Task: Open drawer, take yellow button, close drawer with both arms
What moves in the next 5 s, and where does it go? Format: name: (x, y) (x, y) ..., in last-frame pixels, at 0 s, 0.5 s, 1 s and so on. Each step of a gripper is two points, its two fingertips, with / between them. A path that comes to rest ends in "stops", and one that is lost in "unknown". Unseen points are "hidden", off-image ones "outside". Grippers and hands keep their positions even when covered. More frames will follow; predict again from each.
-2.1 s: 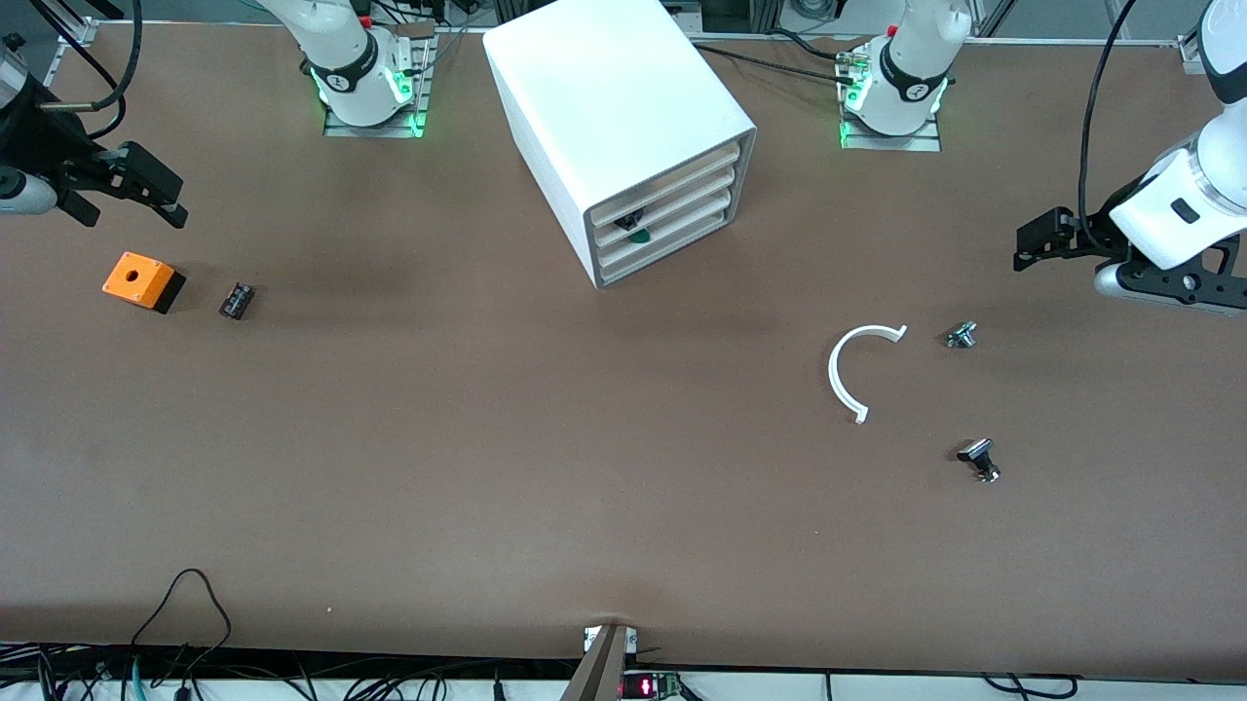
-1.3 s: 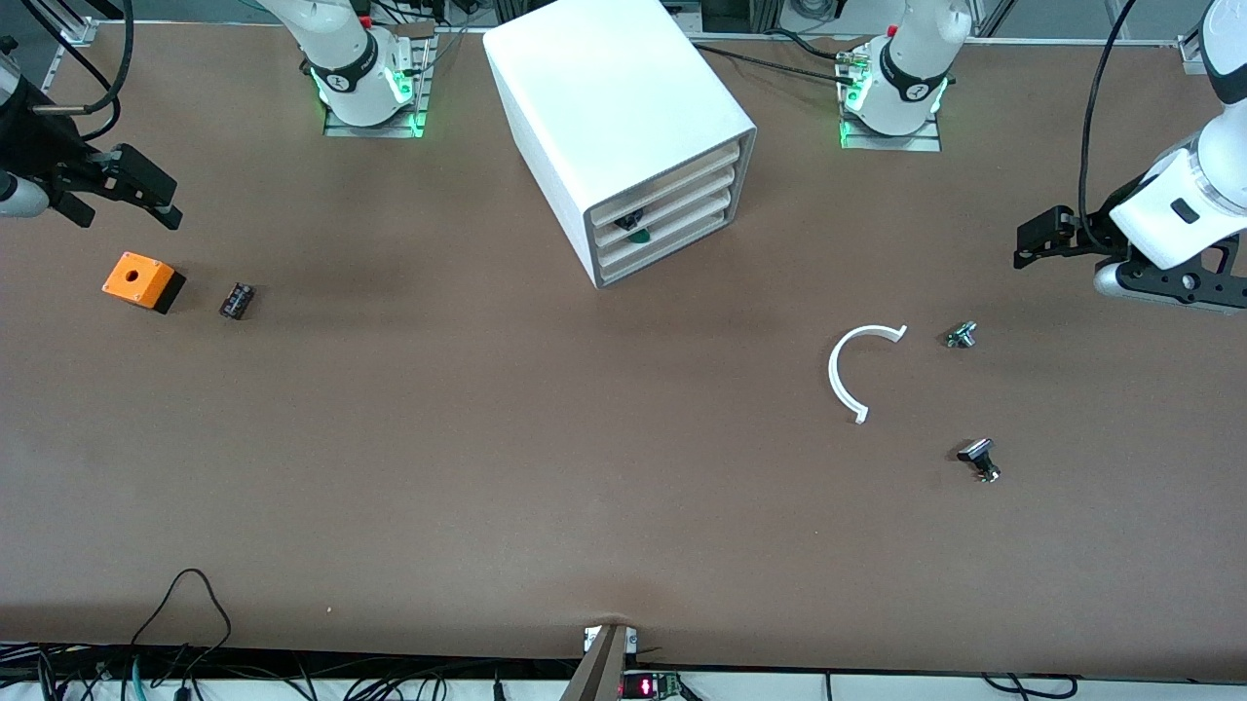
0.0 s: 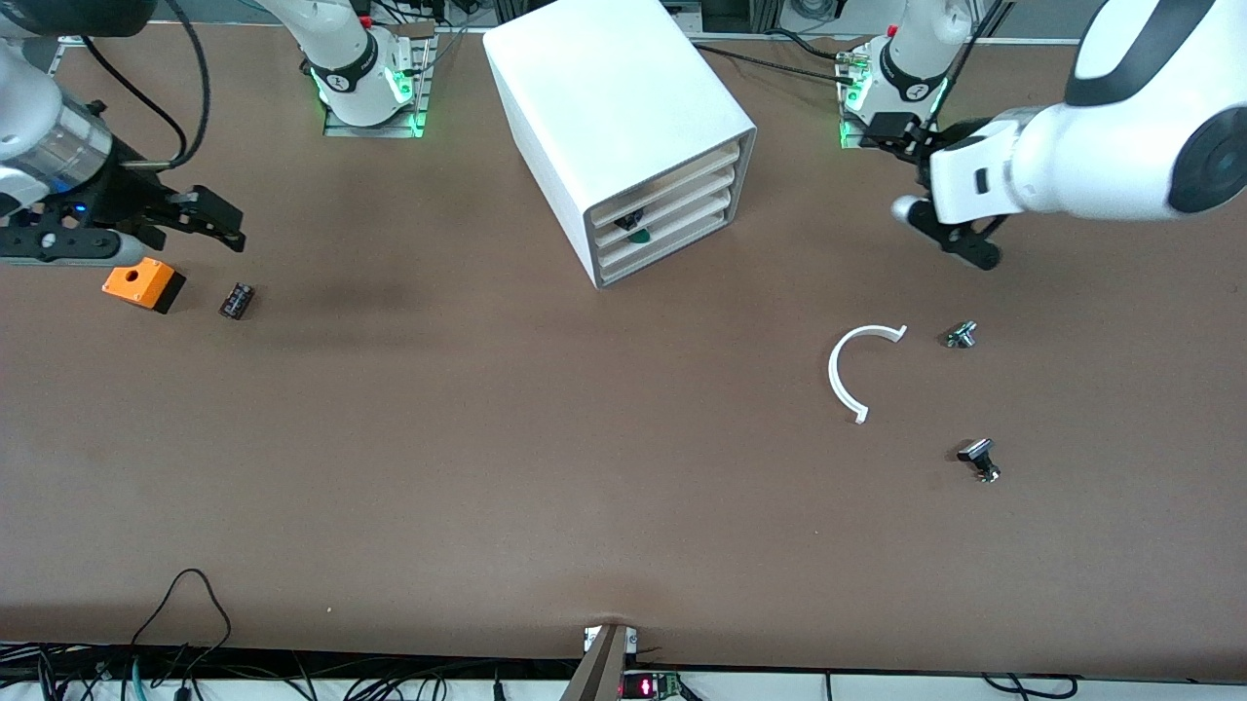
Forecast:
white drawer: (633, 128) (633, 128) (633, 128) (633, 128) (633, 128) (633, 128) (633, 128) (633, 128) (650, 160) (669, 193) (688, 222)
yellow push button with blue-black body: hidden hidden hidden hidden hidden hidden hidden hidden hidden (661, 240) (682, 267)
robot's left gripper: (865, 141)/(918, 175) (798, 166)/(837, 202) (748, 194)/(776, 235) (716, 194)/(739, 237) (687, 183)/(707, 219) (681, 176)/(694, 209) (676, 179)/(684, 198) (676, 181)/(678, 187) (685, 199)/(688, 205) (710, 248)/(712, 254) (723, 271)/(729, 287)
robot's right gripper: (164, 244)/(237, 246) (244, 247)/(314, 250) (314, 252)/(381, 257) (357, 243)/(422, 251) (390, 229)/(457, 235) (402, 219)/(469, 226) (397, 221)/(465, 228) (406, 222)/(474, 229) (438, 240)/(506, 245) (475, 241)/(539, 259) (530, 257)/(583, 293)

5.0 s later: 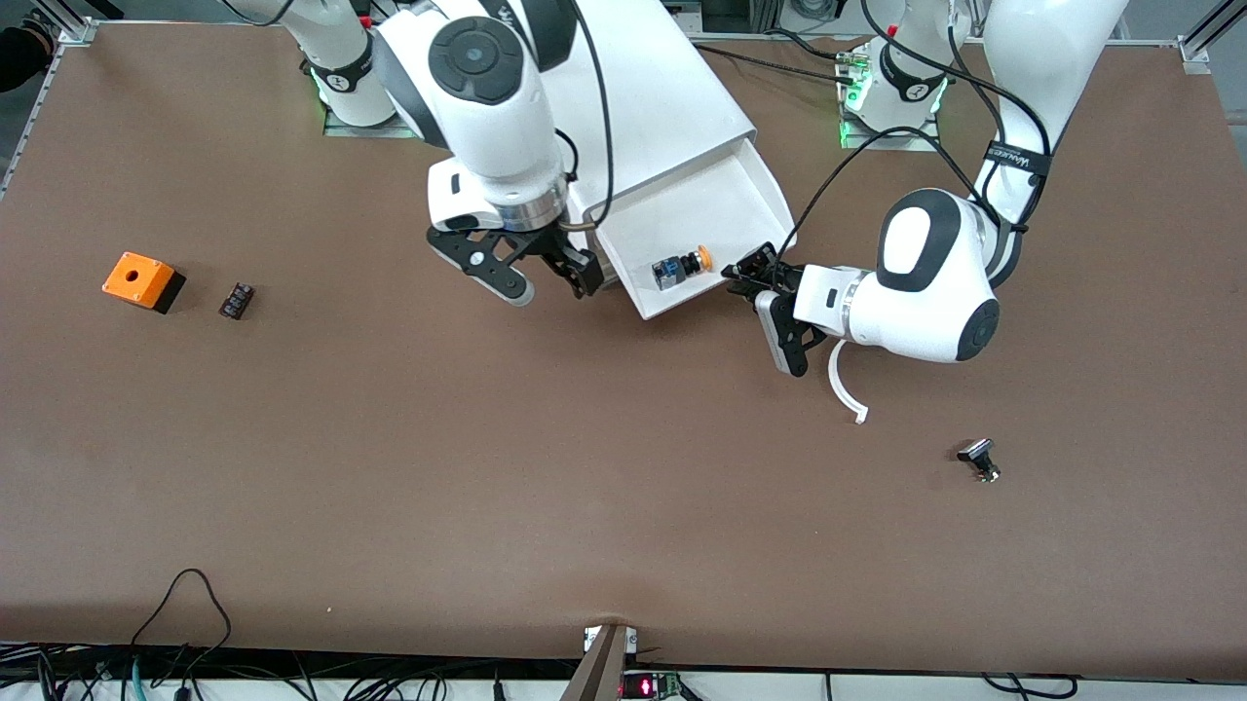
white drawer: (688, 222) (688, 222) (688, 222) (688, 222) (688, 222) (688, 222) (688, 222) (684, 217) (679, 210) (661, 178) (650, 158)
yellow push button with blue-black body: (682, 267) (682, 267) (682, 267) (682, 267) (683, 267) (684, 267) (661, 246) (556, 272) (430, 309) (364, 343) (334, 355)
robot's left gripper: (724, 272)/(729, 285) (751, 250)/(772, 297) (831, 279)/(877, 315) (885, 336)/(942, 363) (874, 351)/(933, 366) (859, 361)/(919, 351) (808, 353)/(865, 327) (764, 327)/(817, 304) (734, 279)/(786, 259) (715, 245)/(767, 225) (692, 215)/(743, 194)
robot's right gripper: (526, 256)/(579, 291) (588, 265)/(636, 305) (632, 248)/(676, 288) (642, 257)/(684, 296) (652, 259)/(686, 290) (663, 270)/(678, 283) (652, 251)/(670, 263) (518, 285)/(542, 292) (407, 328)/(432, 332) (350, 360)/(374, 362) (308, 383)/(330, 383)

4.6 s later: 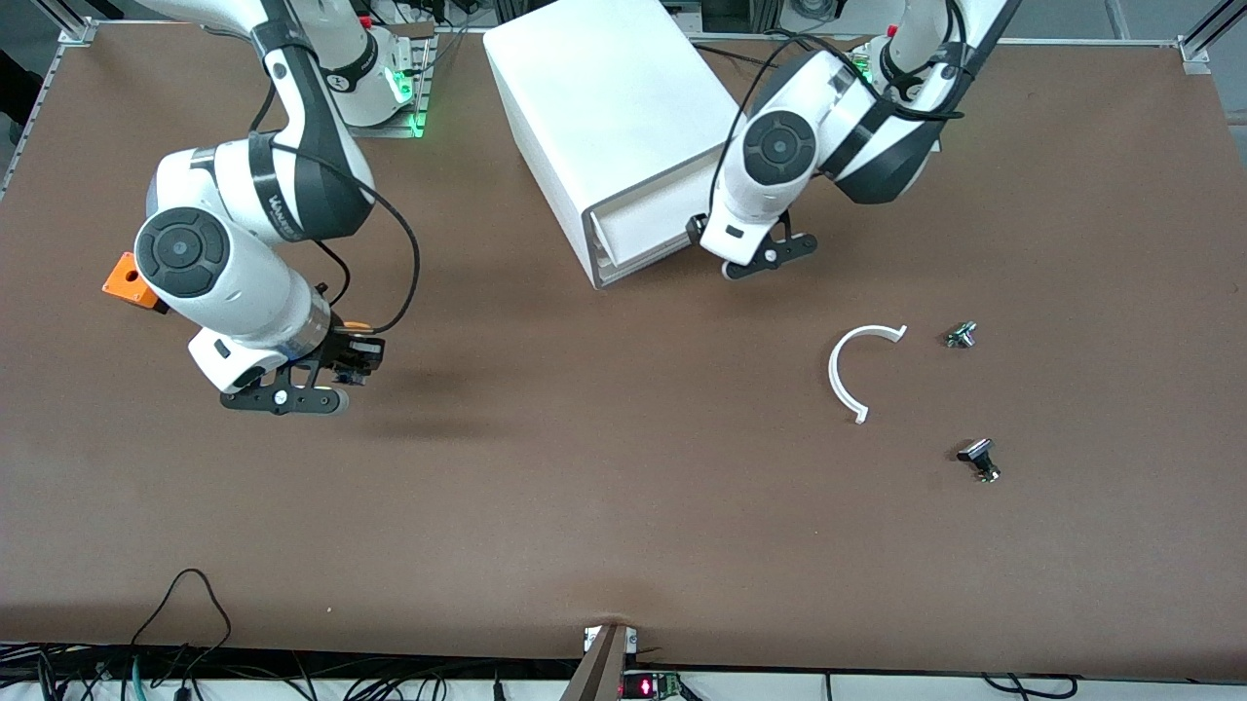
white drawer: (657, 169) (648, 155) (640, 142) (638, 136) stops
yellow push button with blue-black body: (353, 350) (329, 356) (312, 363) stops
robot's left gripper: (706, 234)/(758, 215) (691, 213)/(742, 192) (688, 204)/(737, 181) (683, 200)/(732, 177) (684, 195)/(734, 174) (750, 236)/(809, 228) (845, 286)/(909, 287) (938, 292)/(1011, 303) (1007, 294)/(1084, 301) (1027, 248)/(1103, 253) (1019, 242)/(1094, 247)
robot's right gripper: (342, 367)/(365, 368) (302, 384)/(323, 384) (303, 375)/(322, 375) (300, 380)/(324, 381) (266, 387)/(322, 387) (212, 349)/(277, 348) (179, 301)/(251, 296) (148, 248)/(227, 248) (105, 200)/(188, 203) stops

